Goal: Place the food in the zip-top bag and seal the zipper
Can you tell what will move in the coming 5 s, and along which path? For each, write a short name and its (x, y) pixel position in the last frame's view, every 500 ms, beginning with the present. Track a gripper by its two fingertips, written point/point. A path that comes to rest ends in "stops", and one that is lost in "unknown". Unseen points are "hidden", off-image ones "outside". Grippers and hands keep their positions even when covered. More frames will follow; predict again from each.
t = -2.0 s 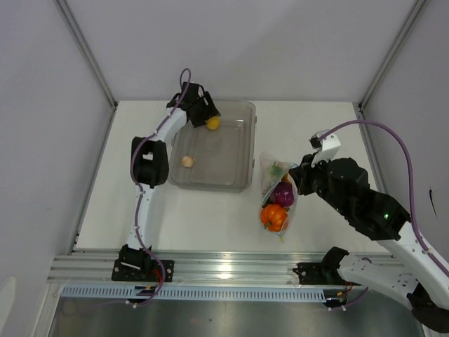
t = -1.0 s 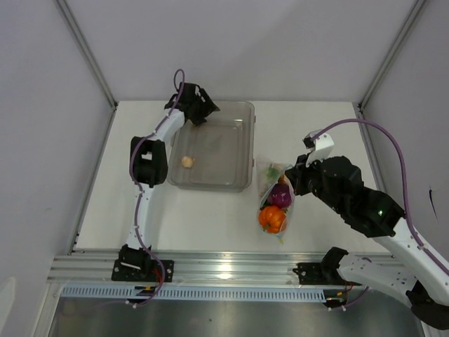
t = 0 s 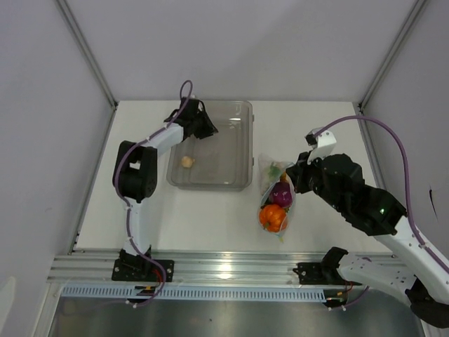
clear plastic bin: (210, 145) (212, 145) (210, 153) (209, 159) stops
yellow round fruit: hidden (194, 119) (189, 128) (186, 132) hidden (187, 134) stops
garlic bulb: (187, 162) hidden hidden (183, 181) stops
clear zip-top bag with blue zipper: (276, 195) (276, 202) (277, 206) (277, 208) (276, 208) stops
orange mini pumpkin: (273, 218) (271, 224) stops
purple onion: (281, 194) (282, 201) (283, 206) (282, 206) (282, 206) (280, 205) stops
carrot with green leaves: (280, 176) (281, 183) (282, 188) (282, 188) (281, 188) stops
robot's left gripper: (214, 134)/(217, 132) (214, 166)/(214, 166) (210, 190)/(210, 190) (203, 194)/(205, 193) (188, 148)/(206, 143) (181, 128)/(199, 127) (180, 127)/(197, 127) (177, 130)/(194, 133) (176, 132)/(192, 137) stops
robot's right gripper: (287, 169)/(287, 169) (288, 178)/(288, 178) (289, 185)/(289, 185) (288, 186)/(288, 186) (286, 185)/(286, 185) (285, 184)/(285, 184) stops

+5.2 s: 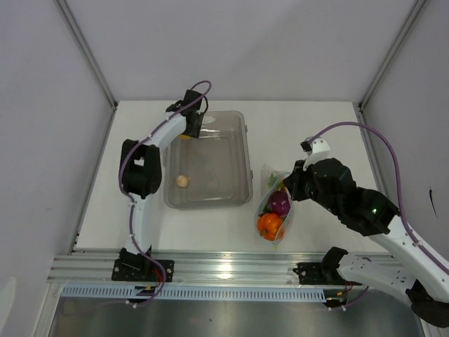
yellow round fruit: (185, 133) (210, 125) (229, 164) (254, 180) (262, 172) (261, 174) (260, 177) (261, 179) (263, 180) (264, 183) (265, 183)
clear zip-top bag with blue zipper: (273, 206) (266, 194) (262, 183) (262, 183) (262, 180) (262, 180) (262, 180) (263, 182) (263, 183) (265, 186) (265, 186)
orange mini pumpkin: (270, 226) (261, 213) (256, 202) (254, 202) (250, 196) (249, 195) (253, 198) (254, 199) (256, 201) (258, 204) (258, 204)
purple onion: (279, 203) (271, 192) (269, 183) (268, 183) (267, 184) (267, 183) (270, 180) (272, 181) (273, 181) stops
carrot with green leaves: (279, 185) (273, 175) (272, 168) (271, 168) hidden hidden (274, 168) (275, 169) (277, 170) (278, 173) (279, 173)
robot's left gripper: (179, 132)/(192, 136) (205, 128)/(217, 130) (225, 164)/(230, 173) (248, 183)/(255, 188) (256, 173)/(265, 176) (253, 173)/(267, 178) (242, 165)/(257, 174) (199, 160)/(221, 159) (177, 182)/(199, 170) (178, 185)/(194, 168) (177, 189)/(187, 170)
robot's right gripper: (284, 180)/(284, 180) (274, 166)/(274, 166) (272, 159)/(272, 159) (271, 160)/(271, 160) (271, 159)/(271, 159) (271, 159)/(271, 159) (275, 158)/(275, 158) (276, 158)/(276, 158) (278, 160)/(278, 160) (278, 163)/(278, 163) (280, 163)/(280, 163)

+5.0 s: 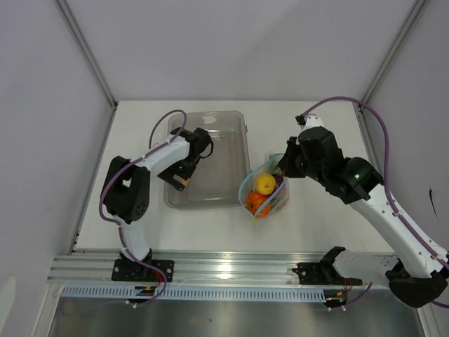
garlic bulb: (183, 181) (183, 180) (183, 180) (182, 180) (182, 180) hidden (229, 155) (232, 187) (214, 238) (215, 254) (224, 252)
robot's left gripper: (177, 189)/(187, 170) (179, 189)/(186, 171) (180, 186)/(184, 172) (181, 183)/(183, 177) (184, 180)/(185, 176) (196, 156)/(201, 150) (232, 156)/(238, 153) (251, 163)/(258, 162) (251, 164)/(259, 164) (209, 179)/(222, 178) (195, 229)/(216, 229)

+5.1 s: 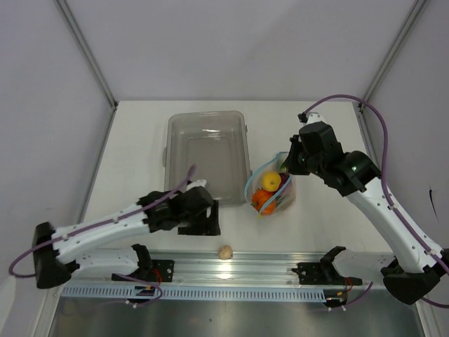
garlic bulb: (225, 252) (225, 252) (225, 252) (224, 252) (222, 250) (233, 209) (260, 171) (280, 163) (279, 168) (276, 175) hidden
purple onion: (281, 184) (281, 184) (281, 185) (281, 185) (281, 185) (281, 185) (280, 185) (281, 184) (285, 182) (284, 176) (283, 175)
robot's left gripper: (197, 232)/(219, 232) (213, 242)/(236, 246) (214, 245)/(234, 249) (215, 251)/(232, 255) (218, 252)/(229, 255) (229, 214)/(240, 217) (260, 163)/(270, 166) (274, 160)/(285, 163) (272, 173)/(282, 175) (273, 178)/(282, 180) (272, 180)/(293, 185)

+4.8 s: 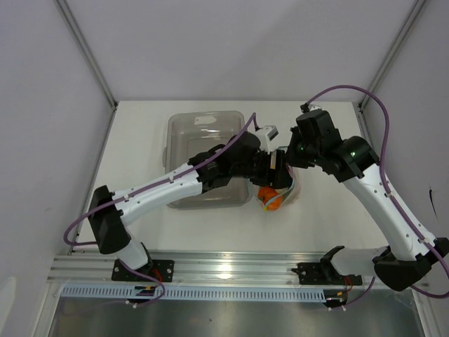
yellow round fruit: hidden (260, 169) (263, 176) (262, 176) (265, 178) (273, 185) (281, 190) (291, 193) (291, 190) (291, 187) (287, 186)
garlic bulb: hidden hidden (281, 193) (279, 195) (281, 196) (285, 202) (285, 211) (286, 216) hidden hidden hidden
clear zip-top bag with blue zipper: (277, 179) (266, 179) (270, 181) (269, 181) (272, 183) (277, 191) (280, 196) (283, 196) (287, 196) (292, 195) (293, 195)
orange mini pumpkin: (270, 197) (255, 197) (261, 198) (259, 199) (262, 201) (269, 208) (268, 209) (273, 207) (278, 209) (282, 211) (285, 213)
purple onion: (287, 175) (275, 175) (279, 177) (277, 178) (279, 180) (285, 188) (289, 198) (295, 202) (298, 197) (301, 192) (300, 187)
carrot with green leaves: hidden hidden hidden hidden hidden (292, 196) (292, 208) hidden hidden hidden hidden
robot's left gripper: (276, 180)/(294, 184) (260, 177)/(281, 182) (231, 183)/(246, 193) (233, 176)/(247, 180) (254, 185)/(254, 186) (263, 186)/(263, 186) (268, 182)/(268, 182) (273, 176)/(273, 176) (272, 177)/(272, 177) (275, 182)/(275, 182) (278, 197)/(278, 197)
robot's right gripper: (284, 158)/(284, 158) (284, 158)/(284, 158) (283, 160)/(283, 160) (284, 161)/(284, 161) (284, 161)/(285, 161) (283, 178)/(294, 179) (291, 193)/(309, 195) (297, 195)/(317, 200) (301, 218)/(312, 222) (305, 213)/(305, 213) (306, 198)/(306, 198)

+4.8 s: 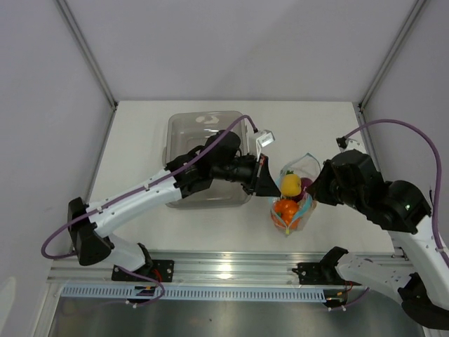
yellow round fruit: (290, 185) (280, 186) (270, 187) (270, 193) hidden (267, 187) (268, 188) (274, 191) (275, 197) (271, 200) (271, 201)
garlic bulb: hidden hidden (294, 199) (288, 198) (287, 195) (286, 184) (287, 184) (296, 193) (297, 199) hidden hidden
clear zip-top bag with blue zipper: (295, 194) (290, 195) (286, 196) (282, 195) (281, 196) (282, 186) (282, 186) (287, 193) (288, 201) (284, 203) (284, 203)
orange mini pumpkin: (286, 213) (285, 212) (285, 212) (280, 212) (282, 213) (287, 203) (287, 203) (287, 212) (288, 217) (287, 218) (286, 221)
purple onion: (303, 188) (294, 184) (284, 181) (278, 186) (277, 187) (276, 177) (277, 175) (287, 182) (286, 190) (277, 193) (277, 193)
robot's left gripper: (280, 193)/(280, 193) (281, 184)/(281, 184) (272, 203)/(272, 203) (274, 186)/(274, 186) (277, 197)/(277, 197) (282, 185)/(282, 185) (281, 186)/(281, 186) (277, 194)/(277, 194) (272, 207)/(272, 207) stops
robot's right gripper: (308, 188)/(308, 188) (304, 173)/(304, 173) (301, 192)/(301, 192) (303, 173)/(303, 173) (291, 179)/(291, 179) (285, 168)/(285, 168) (286, 173)/(286, 173) (303, 180)/(303, 180) (299, 185)/(309, 185) (288, 183)/(302, 179) (279, 209)/(290, 206)

